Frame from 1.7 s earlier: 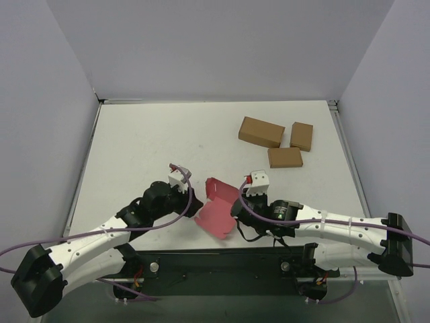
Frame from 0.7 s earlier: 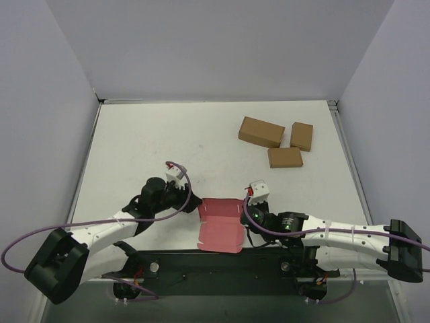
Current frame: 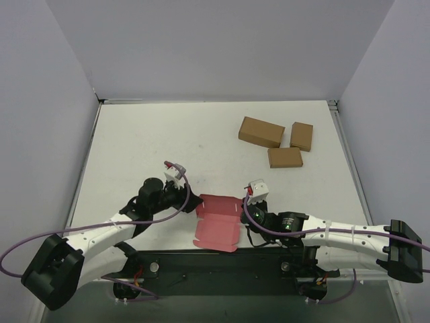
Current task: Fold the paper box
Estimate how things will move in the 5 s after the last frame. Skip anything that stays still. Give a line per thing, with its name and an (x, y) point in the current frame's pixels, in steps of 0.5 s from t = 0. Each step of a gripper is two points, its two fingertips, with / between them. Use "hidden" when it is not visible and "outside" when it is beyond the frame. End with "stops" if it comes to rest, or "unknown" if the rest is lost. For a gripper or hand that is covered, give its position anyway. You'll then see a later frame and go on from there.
pink paper box: (218, 222) (217, 222) (217, 223) (217, 232) (215, 233) (212, 231) (208, 234) (204, 237) (204, 237) (205, 232) (205, 225)
robot's left gripper: (193, 194)/(203, 199) (195, 198)/(201, 202) (202, 197)/(202, 197) (215, 208)/(215, 208) (211, 202)/(211, 202) (209, 202)/(209, 202) (208, 200)/(211, 205) (211, 204)/(211, 204) (211, 204)/(211, 204) (209, 201)/(212, 205) (205, 188)/(216, 191)
robot's right gripper: (245, 210)/(245, 210) (244, 211)/(244, 211) (244, 212)/(244, 212) (235, 204)/(250, 200) (233, 217)/(235, 216) (227, 219)/(227, 219) (229, 220)/(229, 220) (227, 220)/(234, 217) (227, 224)/(234, 219) (227, 222)/(227, 222) (230, 210)/(230, 210)

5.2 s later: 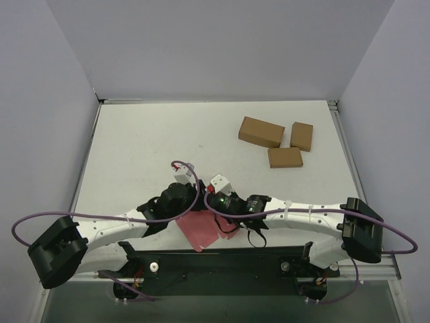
pink paper box: (205, 222) (205, 222) (205, 222) (206, 223) (208, 221) (209, 218) (210, 218) (211, 219) (210, 219) (215, 218) (223, 217)
robot's left gripper: (207, 196)/(218, 196) (212, 198)/(222, 195) (212, 197)/(222, 194) (215, 198)/(223, 195) (219, 198)/(223, 196) (223, 197)/(224, 196) (221, 198)/(222, 198) (221, 199)/(221, 199) (220, 199)/(221, 198) (216, 199)/(223, 197) (189, 182)/(200, 181)
robot's right gripper: (229, 209)/(229, 209) (230, 209)/(230, 209) (230, 210)/(230, 210) (230, 211)/(230, 211) (232, 212)/(232, 212) (230, 213)/(232, 211) (224, 211)/(238, 202) (221, 215)/(234, 209) (220, 213)/(227, 210) (222, 213)/(226, 211) (234, 207)/(237, 204)

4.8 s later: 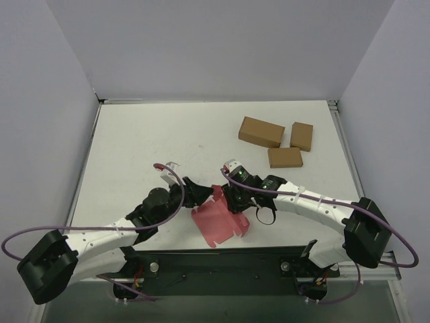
pink paper box: (220, 216) (230, 218) (231, 217) (232, 218) (232, 218) (232, 218) (233, 217) (231, 217) (230, 219) stops
robot's left gripper: (204, 189)/(213, 188) (190, 174)/(201, 175) (212, 186)/(220, 192) (216, 190)/(223, 195) (217, 198)/(223, 204) (221, 193)/(226, 199) (224, 190)/(229, 197) (226, 190)/(232, 199) (219, 194)/(227, 206) (201, 178)/(212, 190) (206, 187)/(216, 197)
robot's right gripper: (230, 208)/(234, 206) (237, 208)/(240, 205) (238, 208)/(241, 204) (239, 208)/(243, 205) (240, 208)/(243, 205) (240, 208)/(243, 205) (241, 208)/(244, 205) (237, 209)/(241, 205) stops

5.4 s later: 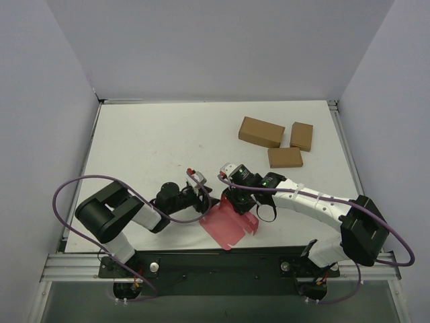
robot's left gripper: (212, 190)/(220, 200) (215, 192)/(222, 202) (218, 192)/(224, 202) (220, 191)/(226, 201) (222, 192)/(228, 201) (224, 192)/(229, 200) (227, 195)/(229, 199) (226, 194)/(228, 196) (224, 191)/(226, 193) stops

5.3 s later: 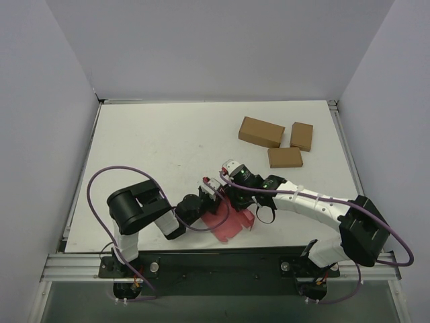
pink paper box: (226, 215) (224, 213) (223, 210) stops
robot's left gripper: (222, 192)/(224, 193) (216, 190)/(218, 191) (208, 190)/(210, 190) (206, 193)/(208, 193) (205, 193)/(207, 193) (205, 193)/(207, 194) (204, 194)/(206, 194) (204, 194)/(206, 195) (210, 191)/(212, 191) stops
robot's right gripper: (233, 205)/(237, 202) (235, 212)/(245, 204) (236, 202)/(251, 200) (233, 192)/(244, 196) (231, 192)/(240, 196) (231, 194)/(240, 198) (231, 194)/(236, 197) (232, 191)/(233, 192) (236, 187)/(240, 191) (236, 201)/(243, 204) (239, 205)/(246, 208)

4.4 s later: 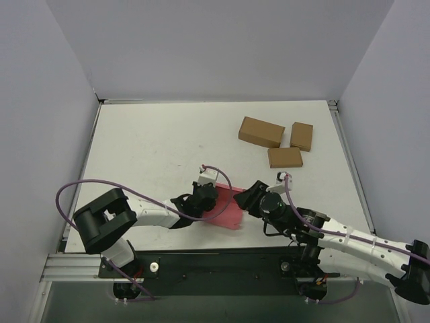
robot's right gripper: (236, 196)/(242, 199) (239, 205)/(245, 207) (239, 207)/(245, 209) (242, 208)/(248, 211) (242, 207)/(247, 209) (237, 204)/(240, 205) (235, 207)/(237, 208) (234, 205)/(246, 207) (267, 197)/(275, 201) (249, 204)/(256, 204) (239, 206)/(245, 205)

